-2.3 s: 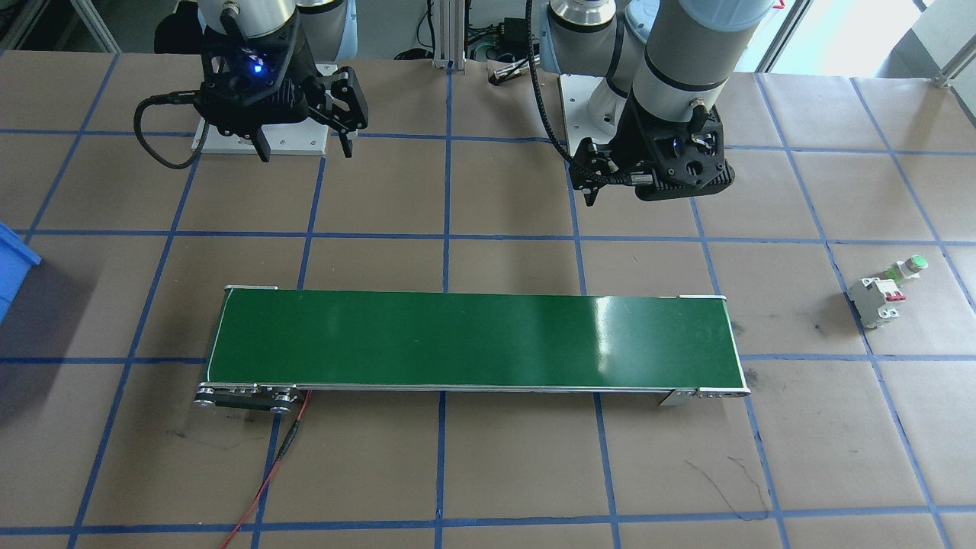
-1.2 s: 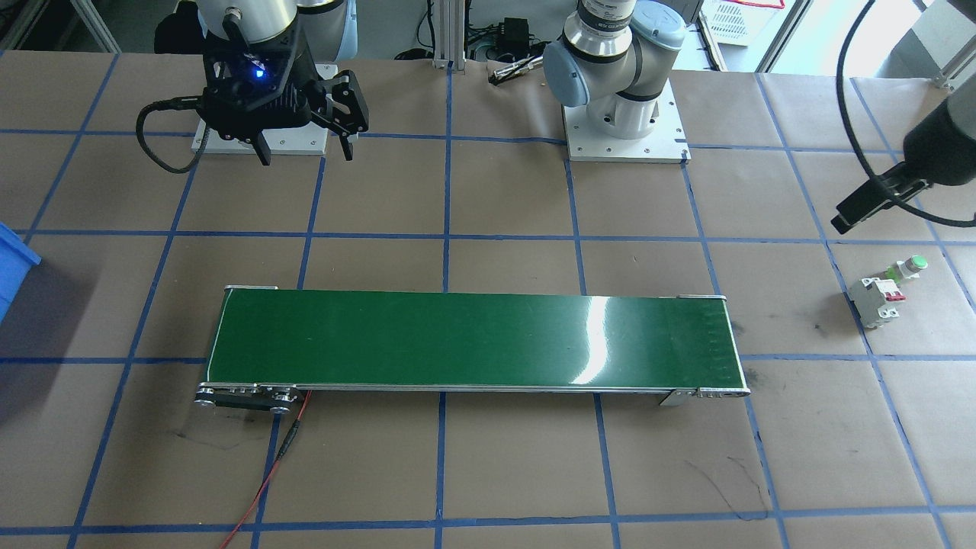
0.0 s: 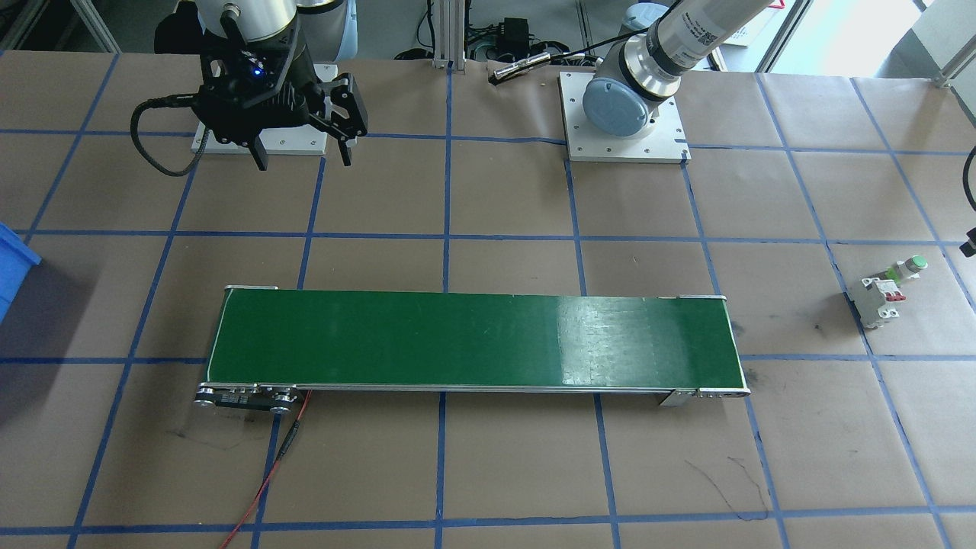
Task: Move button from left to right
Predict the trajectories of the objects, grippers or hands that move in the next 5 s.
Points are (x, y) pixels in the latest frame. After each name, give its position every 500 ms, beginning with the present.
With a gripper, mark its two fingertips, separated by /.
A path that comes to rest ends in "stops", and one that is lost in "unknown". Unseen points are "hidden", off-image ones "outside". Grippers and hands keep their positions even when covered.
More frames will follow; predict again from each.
green push button: (906, 270) (906, 270) (906, 270) (913, 270) (935, 270) (958, 270) (937, 278) (845, 298) (754, 318) (700, 326) (680, 332)
right gripper: outside outside outside (902, 272)/(928, 269) (925, 271)/(946, 271) (947, 269)/(964, 273) (926, 277)/(940, 283) (837, 299)/(851, 306) (747, 322)/(762, 328) (692, 327)/(706, 338) (673, 332)/(686, 345)

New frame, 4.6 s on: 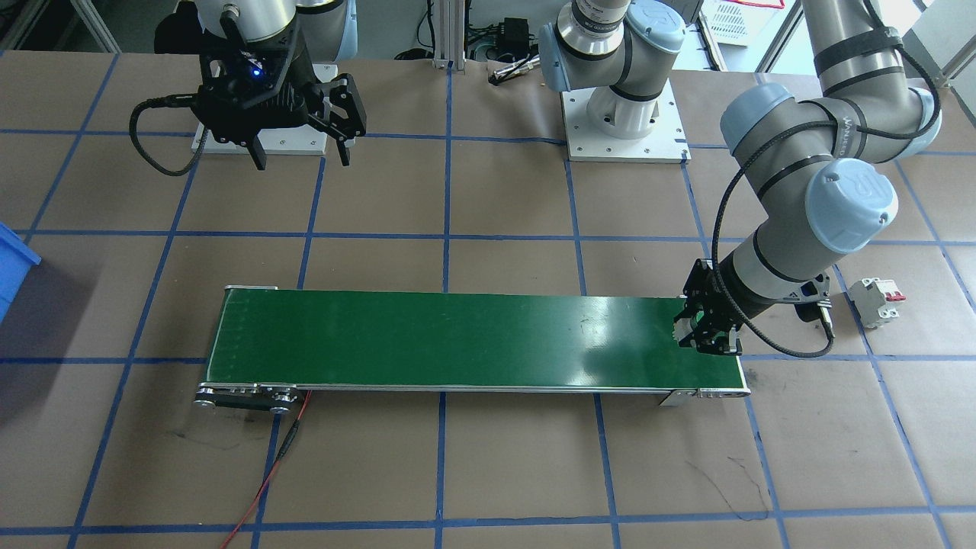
green push button: (685, 328) (679, 334) (659, 337) (628, 337) (598, 337) (558, 336) (513, 336) (463, 334) (416, 335) (369, 335) (298, 340)
left gripper: (262, 169)/(346, 165) (262, 169)/(346, 165) (269, 192)/(350, 187) (283, 235)/(358, 229) (297, 277)/(366, 272) (317, 304)/(383, 297) (342, 320)/(405, 313) (356, 334)/(416, 326) (358, 342)/(411, 331) (355, 346)/(398, 331) (284, 346)/(320, 332)
right gripper: (677, 328)/(691, 340) (672, 333)/(685, 346) (675, 335)/(691, 345) (685, 333)/(708, 336) (696, 332)/(725, 328) (698, 312)/(762, 305) (694, 279)/(811, 273) (658, 236)/(751, 229) (646, 214)/(729, 208) (647, 203)/(732, 199) (647, 199)/(733, 195)

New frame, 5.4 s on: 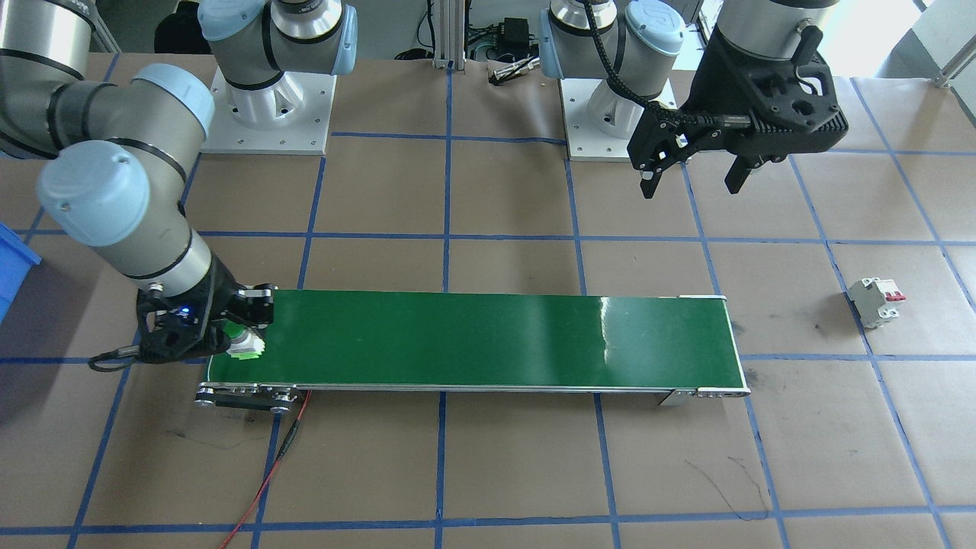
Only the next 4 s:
left gripper: (229, 346)/(259, 332) outside outside outside outside outside outside (85, 217)/(167, 188) (180, 210)/(264, 197)

